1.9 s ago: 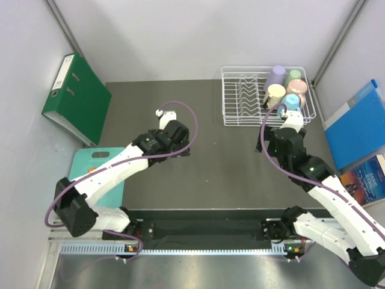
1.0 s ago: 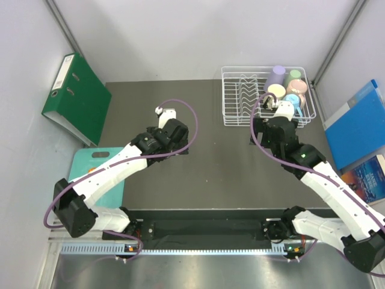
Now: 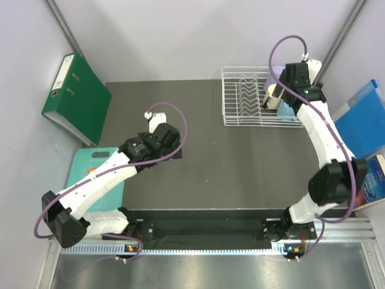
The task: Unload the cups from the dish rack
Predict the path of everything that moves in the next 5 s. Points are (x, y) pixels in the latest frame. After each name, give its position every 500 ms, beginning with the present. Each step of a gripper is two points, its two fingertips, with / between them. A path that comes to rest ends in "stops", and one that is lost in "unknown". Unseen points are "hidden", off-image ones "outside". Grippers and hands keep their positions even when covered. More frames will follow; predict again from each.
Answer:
white wire dish rack: (267, 96) (267, 96) (267, 96) (267, 96) (267, 96) (267, 96) (267, 96) (267, 96) (265, 97) (254, 105) (236, 120)
purple cup: (275, 78) (275, 78) (275, 78) (275, 78) (275, 78) (275, 78) (275, 78) (275, 78) (273, 79) (264, 87) (248, 100)
green cup: hidden hidden (292, 79) hidden hidden (292, 79) (292, 79) (292, 79) (291, 80) (282, 88) (267, 102)
cream mug with black handle: (274, 96) (274, 96) (274, 96) (274, 96) hidden (274, 96) (274, 96) (274, 96) (272, 97) (262, 105) (245, 120)
pink mug: hidden hidden hidden hidden hidden (297, 92) (297, 92) (297, 92) (295, 93) (284, 101) (269, 114)
blue mug: (289, 107) (289, 107) (289, 107) (289, 107) hidden hidden hidden hidden hidden (277, 119) (263, 133)
robot's left gripper: (154, 153)/(177, 151) (156, 158)/(178, 157) (158, 160)/(180, 158) (176, 126)/(197, 122) (199, 113)/(218, 111) (202, 117)/(220, 116) (206, 101)/(224, 97) (208, 112)/(225, 110) (219, 110)/(222, 110) (209, 115)/(209, 115) (190, 135)/(190, 135)
robot's right gripper: (282, 94)/(303, 102) (285, 105)/(304, 112) (288, 103)/(306, 111) (273, 81)/(292, 91) (257, 93)/(279, 101) (257, 111)/(279, 117) (257, 118)/(280, 123) (259, 122)/(282, 127) (259, 122)/(282, 127) (260, 123)/(283, 128) (263, 124)/(287, 130)

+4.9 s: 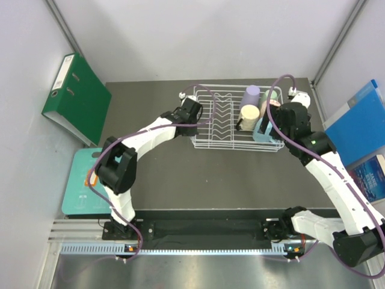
white wire dish rack: (238, 117) (221, 137) (218, 142) (213, 150) stops
purple cup: (250, 98) (234, 116) (230, 121) (225, 127) stops
green cup: (269, 100) (252, 117) (249, 122) (244, 128) stops
cream mug with black handle: (247, 117) (231, 137) (228, 141) (223, 149) stops
pink mug: (271, 112) (254, 131) (251, 136) (247, 143) stops
blue mug: (265, 130) (249, 151) (246, 157) (243, 164) stops
robot's left gripper: (191, 133)/(191, 133) (172, 155)/(172, 155) (168, 163)/(168, 163) (162, 172)/(162, 172) (162, 178)/(162, 178) (153, 177)/(170, 176) (147, 161)/(169, 156) (160, 157)/(181, 152) stops
robot's right gripper: (263, 124)/(287, 130) (268, 134)/(287, 138) (265, 140)/(284, 145) (262, 128)/(282, 133) (260, 133)/(280, 139) (260, 134)/(281, 140) (251, 117)/(274, 120) (221, 122)/(242, 119) (213, 123)/(233, 119) (211, 124)/(229, 120) (217, 129)/(229, 127)

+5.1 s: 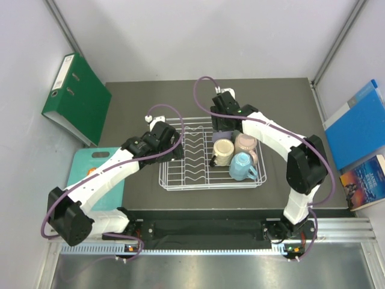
purple cup: (223, 129) (219, 122) (223, 104) (223, 111) (221, 107) (213, 115) (201, 117) (186, 108) (143, 114) (141, 121) (143, 123)
robot's left gripper: (160, 158)/(181, 154) (160, 158)/(181, 154) (165, 140)/(186, 135) (182, 125)/(193, 115) (192, 118)/(197, 111) (194, 113)/(197, 106) (202, 113)/(202, 113) (189, 86)/(190, 85) (147, 109)/(149, 109) (146, 119)/(148, 118) (149, 122)/(151, 121)
robot's right gripper: (217, 128)/(230, 126) (214, 116)/(228, 114) (224, 98)/(239, 98) (230, 105)/(234, 110) (229, 102)/(231, 105) (220, 110)/(222, 113) (209, 113)/(211, 116) (222, 94)/(235, 98) (245, 101)/(269, 105) (247, 110)/(272, 112) (244, 114)/(268, 115)

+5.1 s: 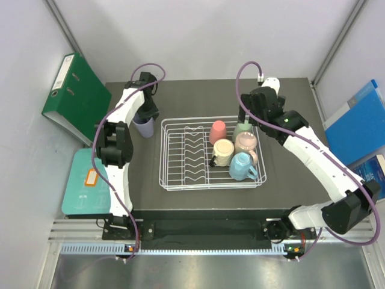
coral red cup: (218, 132) (218, 132) (218, 132) (218, 132) (217, 132) (215, 133) (212, 120) (213, 109) (216, 109) (210, 108) (203, 111)
robot's left gripper: (147, 123)/(153, 120) (137, 105)/(152, 95) (150, 114)/(166, 104) (143, 128)/(161, 118) (142, 134)/(159, 125) (143, 136)/(161, 127) (144, 134)/(162, 125) (160, 129)/(175, 118) (188, 110)/(192, 99) (201, 113)/(203, 105) (204, 109)/(204, 109)
robot's right gripper: (243, 115)/(267, 116) (239, 116)/(263, 116) (214, 130)/(235, 124) (207, 131)/(227, 125) (208, 131)/(227, 126) (211, 130)/(222, 127) (209, 117)/(222, 114) (228, 100)/(236, 103) (223, 105)/(227, 108) (215, 105)/(218, 108) (209, 106)/(212, 110)

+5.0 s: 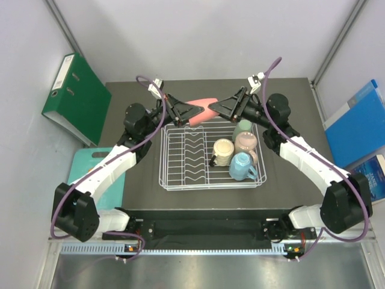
coral red cup: (203, 111) (186, 100) (150, 96) (136, 101) (140, 112) (142, 119) stops
robot's left gripper: (204, 109)/(204, 109) (192, 93)/(193, 92) (158, 98)/(160, 97) (140, 101)/(141, 100) (146, 111)/(148, 110) (148, 117)/(152, 116) (140, 109)/(155, 101) (166, 111)/(184, 105) (164, 128)/(182, 123) stops
robot's right gripper: (209, 106)/(212, 110) (218, 92)/(231, 96) (232, 100)/(252, 105) (235, 105)/(256, 109) (235, 108)/(256, 111) (235, 110)/(256, 114) (235, 112)/(257, 115) (236, 126)/(257, 126) (232, 128)/(253, 128) (236, 128)/(246, 128) (231, 121)/(244, 120)

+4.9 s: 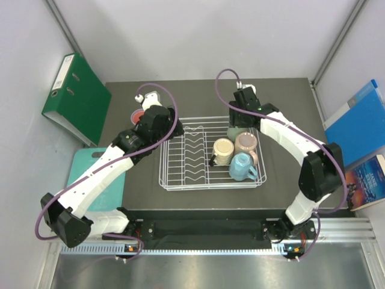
green cup: (238, 130) (230, 107) (220, 114) (208, 119) (203, 118) (192, 104) (154, 102) (138, 107) (141, 116) (141, 119) hidden
robot's left gripper: (164, 130)/(181, 125) (168, 128)/(187, 120) (190, 120)/(197, 111) (203, 122)/(207, 115) (207, 119)/(207, 118) (195, 100)/(195, 99) (158, 102)/(160, 102) (144, 105)/(145, 104) (147, 112)/(149, 111) (141, 114)/(154, 109) (165, 100)/(183, 95)
robot's right gripper: (233, 124)/(246, 123) (233, 102)/(244, 103) (226, 109)/(229, 113) (212, 114)/(216, 117) (208, 113)/(210, 116) (216, 96)/(230, 101) (235, 102)/(256, 107) (236, 110)/(257, 114) (236, 114)/(257, 117) (235, 114)/(257, 117) (241, 113)/(264, 116)

